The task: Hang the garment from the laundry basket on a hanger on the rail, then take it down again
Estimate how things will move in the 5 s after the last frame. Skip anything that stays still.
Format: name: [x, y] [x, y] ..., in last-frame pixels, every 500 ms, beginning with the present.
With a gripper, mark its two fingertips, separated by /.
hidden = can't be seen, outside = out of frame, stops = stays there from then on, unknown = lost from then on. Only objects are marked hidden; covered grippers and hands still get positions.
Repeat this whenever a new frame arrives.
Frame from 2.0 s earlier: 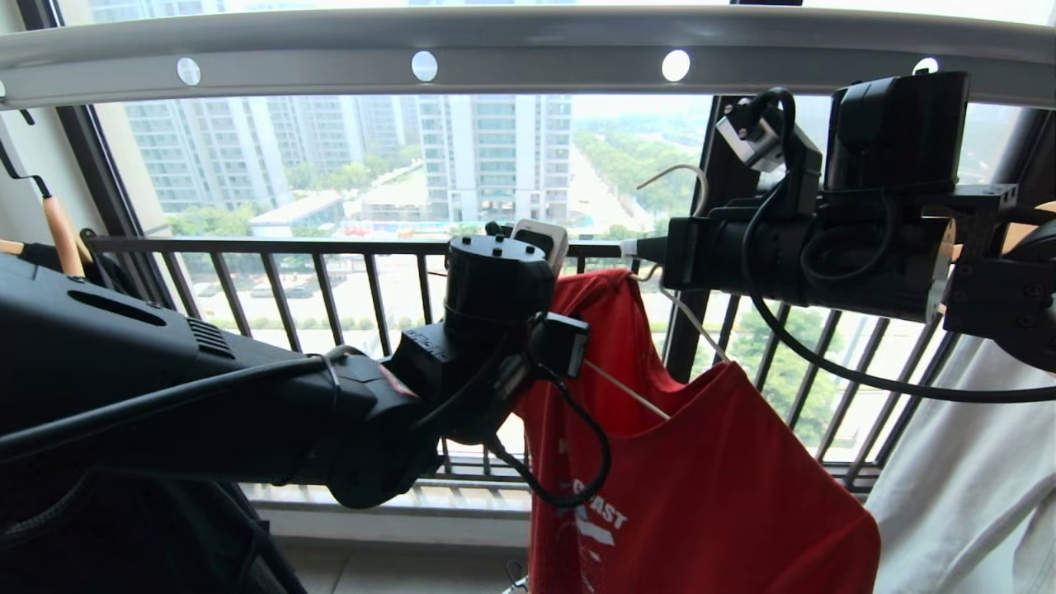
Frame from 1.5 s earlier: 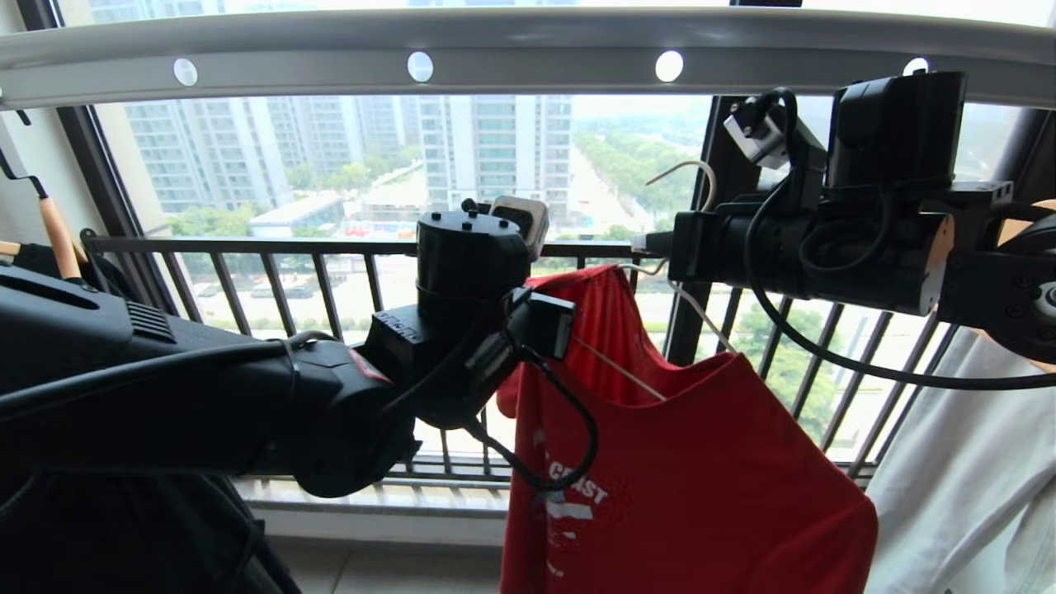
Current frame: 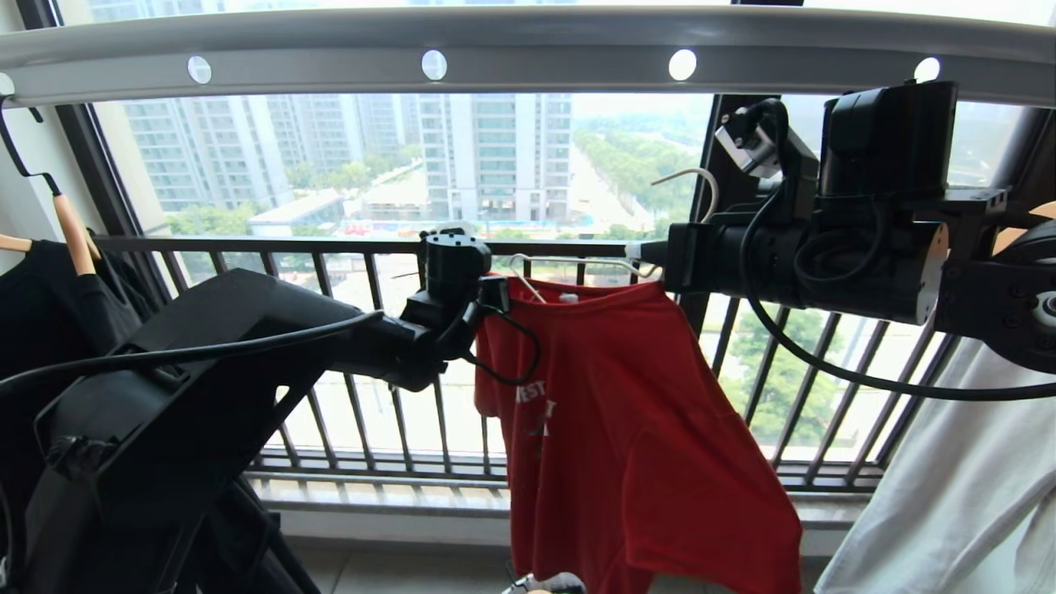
red T-shirt: [630, 449] [615, 469] [599, 489] [586, 501] [573, 512] [559, 524] [544, 536] [534, 546] [536, 545] stops
white wire hanger: [640, 322] [624, 309] [608, 295] [615, 303] [626, 314] [633, 312] [639, 305] stops
robot's left gripper: [483, 277]/[485, 277] [527, 332]/[529, 333] [546, 339]/[549, 339] [577, 345]/[580, 346] [570, 384]/[573, 386] [547, 407]/[549, 409] [545, 439]/[547, 441] [544, 448]/[546, 450] [530, 435]/[559, 461] [516, 441]/[556, 482] [504, 450]/[551, 490]
robot's right gripper: [637, 248]/[642, 248] [632, 244]/[637, 245] [619, 222]/[623, 223] [611, 229]/[616, 229] [622, 243]/[627, 242] [643, 230]/[648, 230] [649, 223]/[654, 223] stops

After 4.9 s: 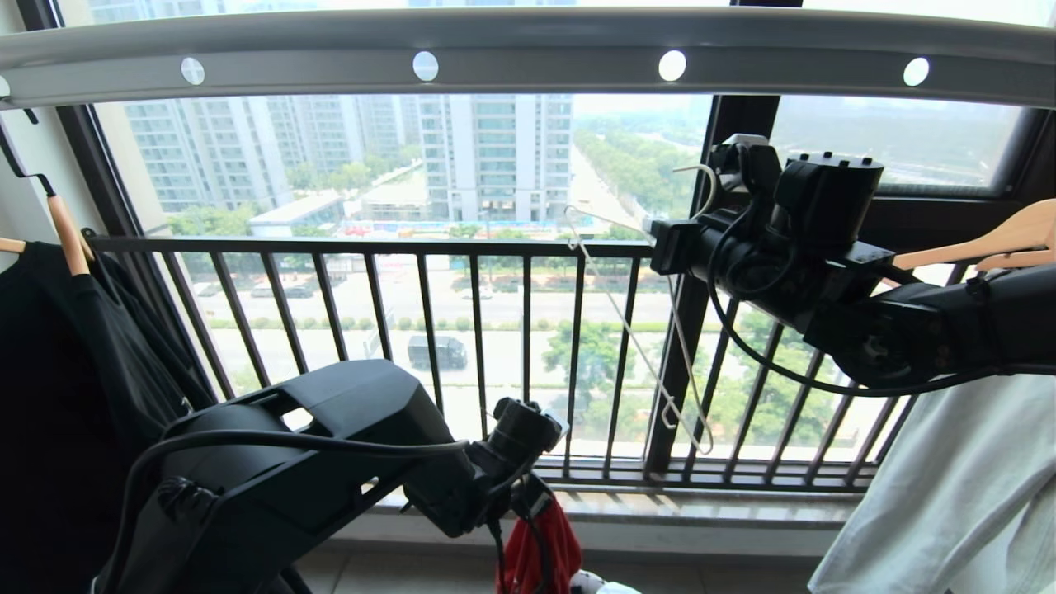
red T-shirt: [540, 549] [538, 563] [541, 587] stops
white wire hanger: [645, 300] [645, 300] [645, 300] [646, 302] [653, 328] [689, 303] [725, 277] [769, 262] [850, 236] [888, 238] [878, 242]
robot's left gripper: [506, 447]/[551, 489] [501, 454]/[555, 489] [504, 460]/[563, 490] [521, 462]/[548, 476] [526, 404]/[529, 405] [480, 325]/[483, 326] [464, 286]/[468, 287] [459, 278]/[463, 278] [461, 281]/[465, 281] [465, 286]/[468, 287] [466, 288]/[470, 288]
robot's right gripper: [651, 222]/[656, 222] [651, 222]/[656, 222] [652, 221]/[657, 221] [651, 223]/[656, 223] [653, 247]/[658, 247] [687, 233]/[692, 232] [731, 180]/[738, 179] [764, 168]/[772, 167] [849, 139]/[857, 138] [888, 141]/[896, 140] [869, 146]/[876, 146]

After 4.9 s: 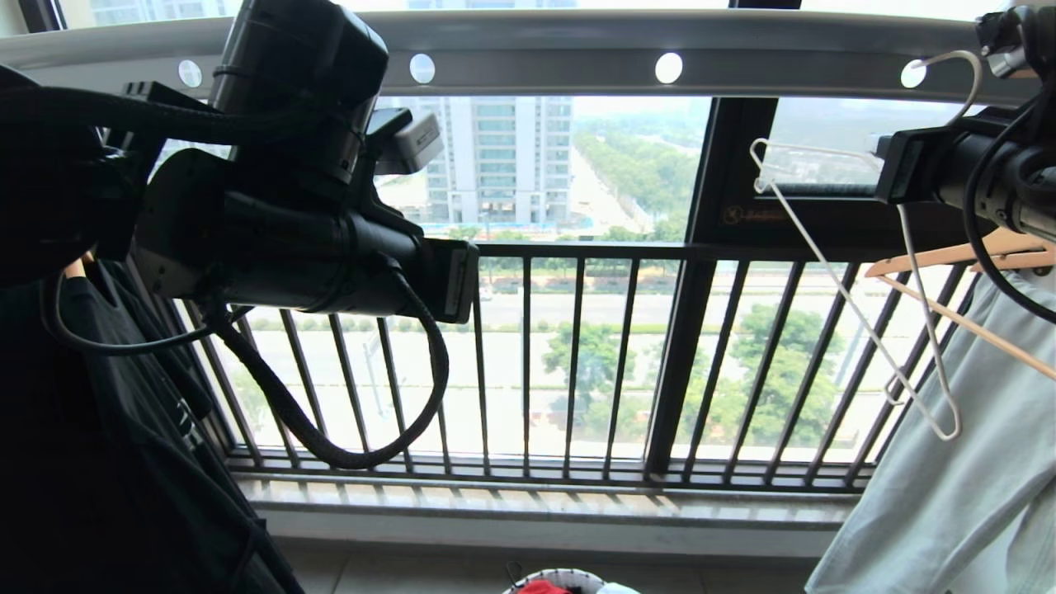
white wire hanger: [881, 241] [858, 247] [843, 252] [875, 264] [877, 265] [890, 266] [890, 267] [889, 267] [880, 265] [874, 266] [886, 269]
robot's left gripper: [466, 288]/[470, 288] [467, 289]/[470, 289] [469, 292]/[472, 293] [469, 293]/[473, 293] [469, 293]/[473, 294] [471, 295]/[474, 296] [440, 299]/[444, 300] [177, 414]/[181, 415] outside outside outside
robot's right gripper: [872, 146]/[879, 145] [850, 158]/[857, 157] [833, 168]/[840, 168] [819, 174]/[850, 170] [814, 165]/[885, 157] [871, 149]/[970, 136] outside outside outside outside outside

